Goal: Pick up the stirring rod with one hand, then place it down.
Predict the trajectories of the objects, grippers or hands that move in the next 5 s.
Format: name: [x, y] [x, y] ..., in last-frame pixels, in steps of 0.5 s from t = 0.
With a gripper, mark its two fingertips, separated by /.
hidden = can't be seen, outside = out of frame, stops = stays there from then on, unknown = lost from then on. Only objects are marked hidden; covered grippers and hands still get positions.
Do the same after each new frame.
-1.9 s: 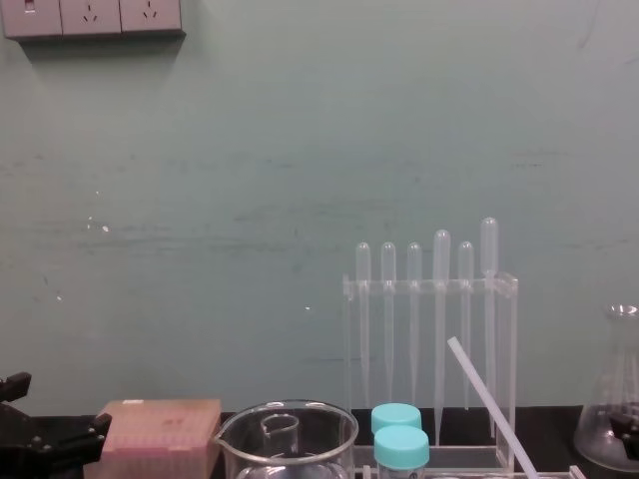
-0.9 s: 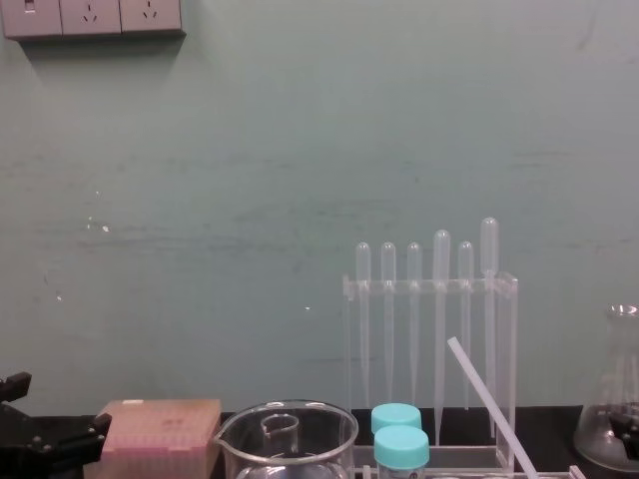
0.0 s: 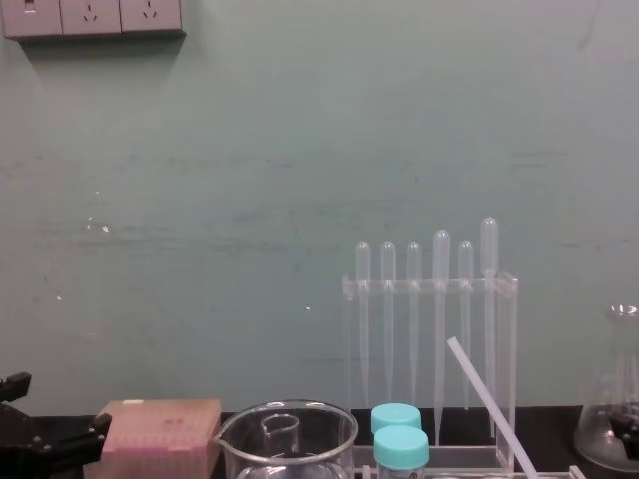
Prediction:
white translucent stirring rod: [520, 453] [520, 453] [520, 453] [520, 453] [520, 453] [520, 453] [520, 453] [521, 453] [522, 447] [519, 325] [529, 263]
right black gripper: [614, 422]/[637, 388] [615, 411]/[637, 377] [558, 309]/[617, 280] [457, 353]/[507, 319] [433, 396]/[480, 370] [433, 403]/[478, 379] [439, 397]/[470, 382] [454, 394]/[466, 386] [459, 384]/[467, 378] [466, 245]/[474, 238] [500, 182]/[510, 173]

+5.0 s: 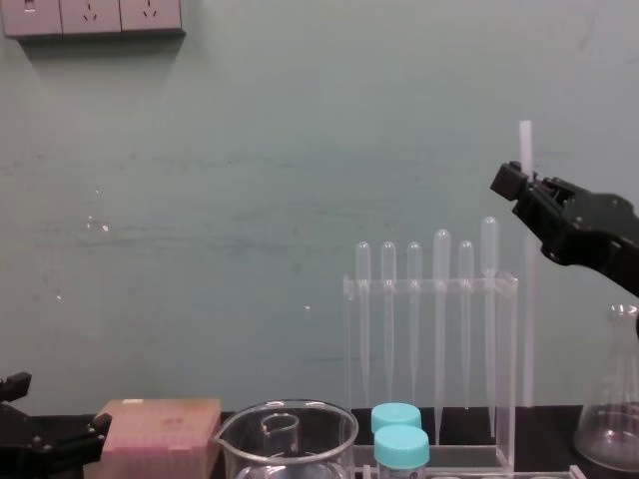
white translucent stirring rod: [529, 263] [536, 294] [536, 297] [536, 296] [536, 295] [536, 295] [536, 295] [536, 295] [536, 295] [539, 303] [543, 316]
right black gripper: [500, 182]/[510, 173] [504, 212]/[514, 203] [503, 215]/[514, 206] [503, 213]/[514, 204] [503, 213]/[514, 204] [503, 213]/[514, 204] [503, 213]/[514, 204] [503, 213]/[514, 204] [503, 213]/[514, 204] [502, 221]/[512, 212] [499, 235]/[509, 226]

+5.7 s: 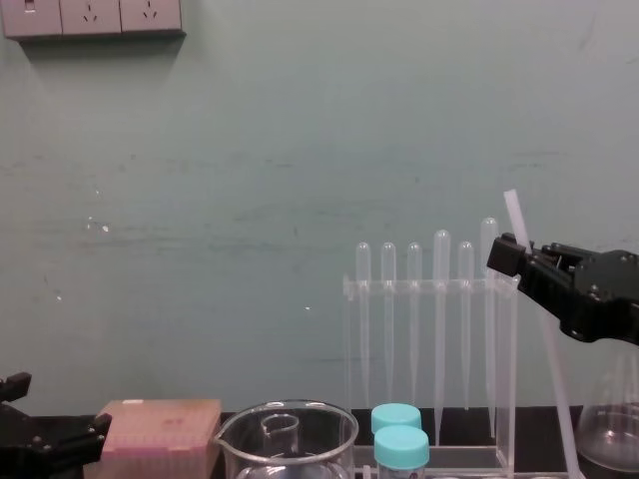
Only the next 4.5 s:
white translucent stirring rod: [548, 334] [546, 350] [534, 396] [524, 429] [521, 438] [522, 446] [522, 452] stops
right black gripper: [495, 254]/[505, 245] [495, 270]/[505, 261] [482, 319]/[493, 310] [469, 356]/[478, 348] [463, 367]/[472, 359] [454, 370]/[473, 353] [444, 333]/[481, 304] [497, 291]/[549, 258] [586, 313]/[637, 283] [591, 356]/[637, 325]

